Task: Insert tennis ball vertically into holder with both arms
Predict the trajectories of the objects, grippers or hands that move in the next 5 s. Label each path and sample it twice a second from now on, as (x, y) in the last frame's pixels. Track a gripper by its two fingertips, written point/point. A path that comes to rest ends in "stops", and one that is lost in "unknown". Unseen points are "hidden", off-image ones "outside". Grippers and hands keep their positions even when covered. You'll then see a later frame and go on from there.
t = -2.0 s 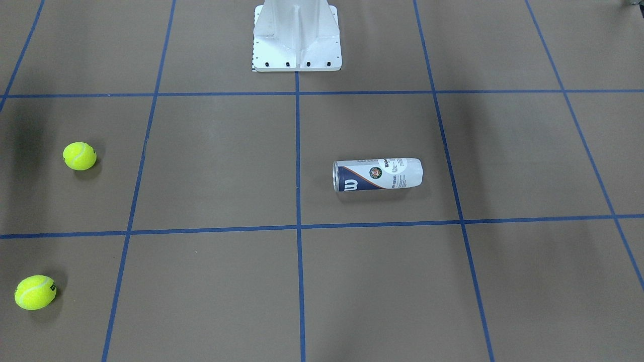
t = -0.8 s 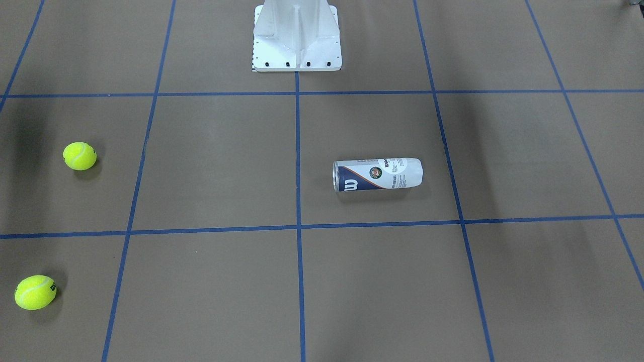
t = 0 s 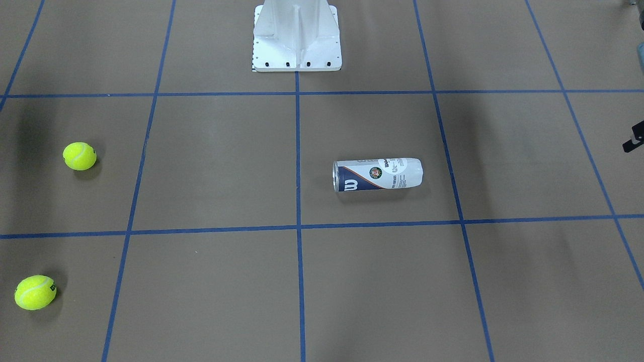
robot's left gripper: outside/(624, 150) outside/(620, 150) outside/(621, 156) (642, 192)/(601, 175) (544, 211)/(504, 189) (433, 205)/(398, 177) (373, 186)/(349, 155) (362, 194)/(347, 163) (346, 188)/(338, 158) (338, 185)/(335, 158) (337, 185)/(336, 158)

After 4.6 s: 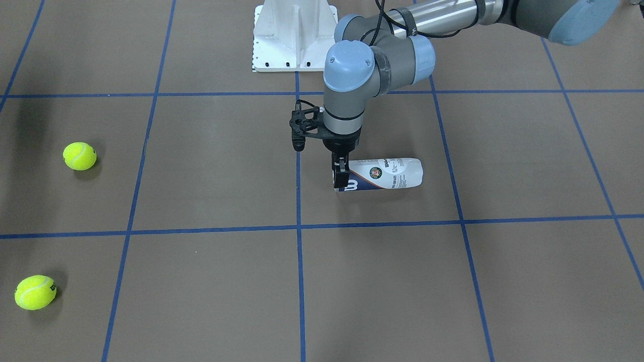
white and blue tennis ball can: (377, 175) (377, 175) (377, 175) (377, 175) (377, 175) (375, 177) (362, 180) (324, 184) (293, 179) (278, 164) (285, 164)
robot's left gripper: (338, 186)/(336, 159) (337, 184)/(335, 157) (336, 186)/(335, 157) (336, 189)/(335, 161) (338, 191)/(336, 162) (338, 193)/(336, 166) (328, 198)/(325, 174) (301, 206)/(287, 184) (288, 186)/(263, 162) (289, 164)/(261, 141) (307, 165)/(279, 142)
robot's right gripper: outside outside outside outside outside outside outside outside outside (6, 175)/outside (26, 173)/outside

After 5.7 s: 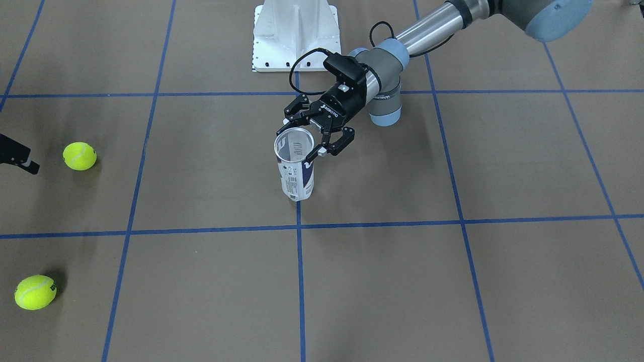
yellow tennis ball: (79, 156) (79, 156) (79, 156) (79, 156) (79, 156) (79, 156) (81, 156) (86, 155) (103, 153) (139, 151) (173, 148)
robot's left gripper: (306, 159)/(280, 139) (304, 158)/(279, 139) (301, 153)/(276, 133) (298, 150)/(273, 130) (295, 149)/(271, 128) (295, 148)/(270, 127) (295, 148)/(270, 127) (295, 148)/(271, 127) (296, 149)/(270, 128) (299, 153)/(273, 132) (302, 155)/(275, 134)
robot's right gripper: (37, 171)/(0, 178) (40, 170)/(4, 176) (53, 167)/(18, 172) (72, 158)/(38, 161) (91, 152)/(56, 155) (96, 153)/(61, 156) (99, 156)/(65, 158) (99, 156)/(74, 158) (115, 156)/(91, 159) (154, 160)/(130, 161) (189, 148)/(163, 148)

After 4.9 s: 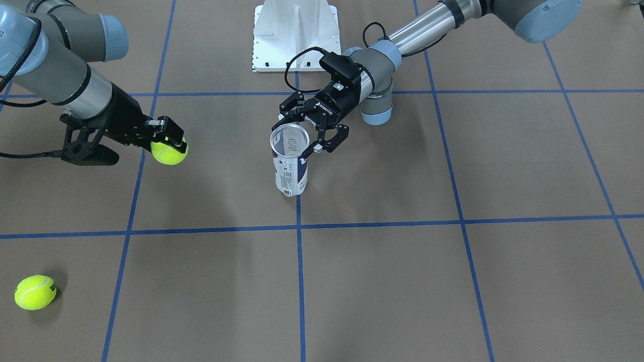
yellow tennis ball: (169, 149) (195, 141) (221, 133) (245, 128) (264, 131) (276, 134) (285, 135) (290, 156) (292, 182) stops
robot's right gripper: (184, 151)/(158, 151) (216, 138)/(189, 138) (244, 129)/(217, 129) (261, 129)/(233, 130) (280, 132)/(251, 133) (297, 137)/(268, 138) (302, 137)/(273, 138) (306, 137)/(268, 138) (306, 137)/(265, 138) (264, 161)/(225, 158) (191, 189)/(151, 185)

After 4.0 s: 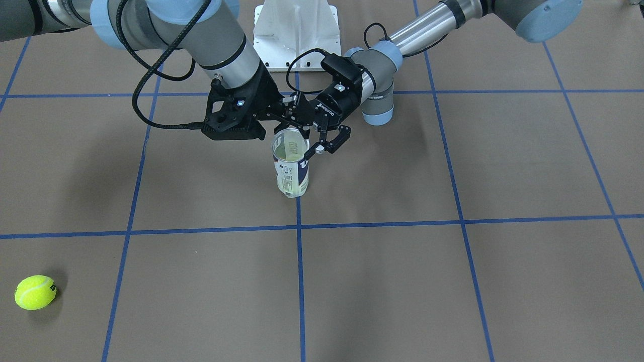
yellow tennis ball: (35, 293) (35, 293) (35, 293) (35, 293) (35, 293) (35, 293) (35, 293) (40, 292) (52, 291) (64, 290) (125, 241)
robot's right gripper: (307, 136)/(266, 138) (269, 158)/(230, 156) (196, 187)/(156, 184) (111, 238)/(68, 232) (70, 277)/(27, 270) (61, 283)/(17, 278) (62, 285)/(17, 280) (61, 290)/(16, 285) (54, 293)/(22, 290) (70, 296)/(37, 293) (159, 242)/(131, 235)

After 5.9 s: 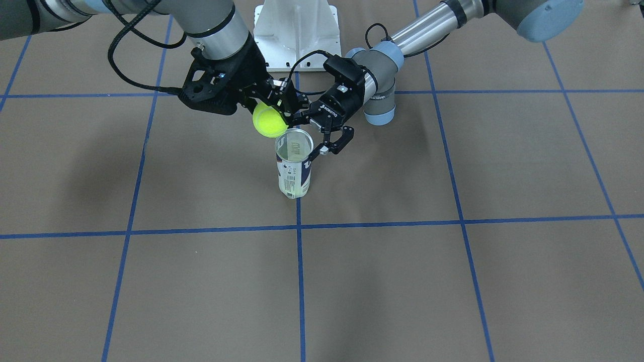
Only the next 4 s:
yellow tennis ball: (270, 120) (277, 123) (284, 127) (290, 131) (291, 135) (292, 145) (293, 156) (294, 164) (293, 163)
robot's left gripper: (308, 158)/(280, 137) (308, 158)/(280, 136) (308, 158)/(280, 137) (308, 158)/(280, 137) (308, 158)/(280, 136) (308, 157)/(280, 136) (307, 157)/(279, 135) (314, 156)/(281, 132) (340, 139)/(306, 114)
robot's right gripper: (289, 122)/(261, 118) (303, 126)/(275, 120) (304, 130)/(276, 124) (309, 134)/(281, 128) (309, 137)/(281, 131) (314, 136)/(274, 128) (309, 138)/(269, 130) (300, 144)/(261, 134) (288, 151)/(249, 140)

